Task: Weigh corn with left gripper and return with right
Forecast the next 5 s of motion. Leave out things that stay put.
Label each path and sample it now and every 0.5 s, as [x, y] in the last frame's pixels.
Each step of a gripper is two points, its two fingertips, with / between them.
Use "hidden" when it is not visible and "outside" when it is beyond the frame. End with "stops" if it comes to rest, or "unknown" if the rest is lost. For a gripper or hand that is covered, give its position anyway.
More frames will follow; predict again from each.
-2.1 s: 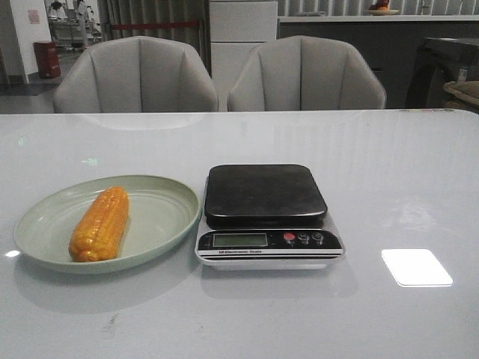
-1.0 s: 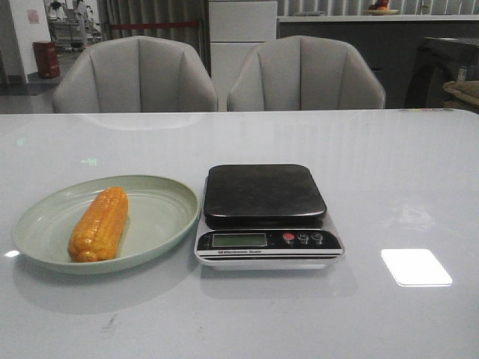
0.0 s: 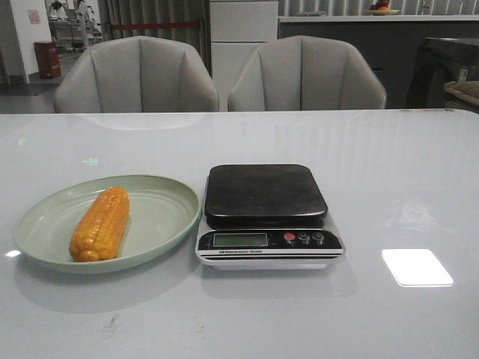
orange corn cob: [100, 225] [100, 226] [99, 227] [158, 162] [246, 149] [274, 184] stops
robot's left gripper: outside [42, 167]/[103, 172] [78, 259]/[134, 266] [163, 184]/[190, 182] [258, 179]/[286, 175] [262, 207]/[309, 206] [217, 139]/[257, 139] [12, 93]/[57, 89] outside outside outside

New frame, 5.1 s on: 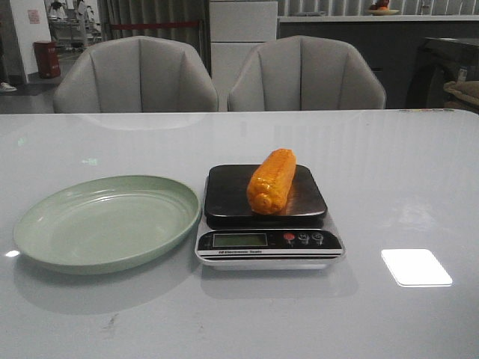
orange corn cob: [272, 182] [272, 182] [272, 182] [272, 182] [272, 182] [271, 180] [234, 168] [136, 165] [108, 224] stops
robot's right gripper: outside outside outside [312, 63]/[373, 82] [236, 141]/[293, 149] [245, 202]/[297, 209] [230, 176]/[270, 183] [110, 189]/[155, 197] [78, 216]/[137, 229] [144, 100]/[204, 112] [288, 16]/[345, 25]

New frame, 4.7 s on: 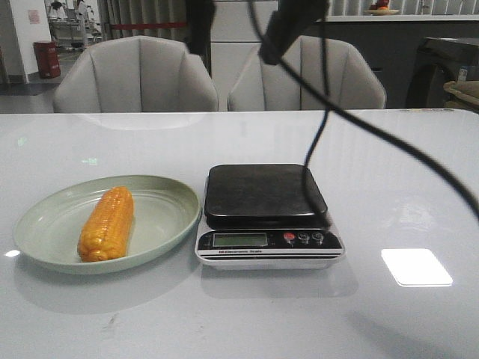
robot's right gripper: [206, 65]/[265, 74] [313, 1]/[372, 12] outside outside outside outside outside outside outside outside outside

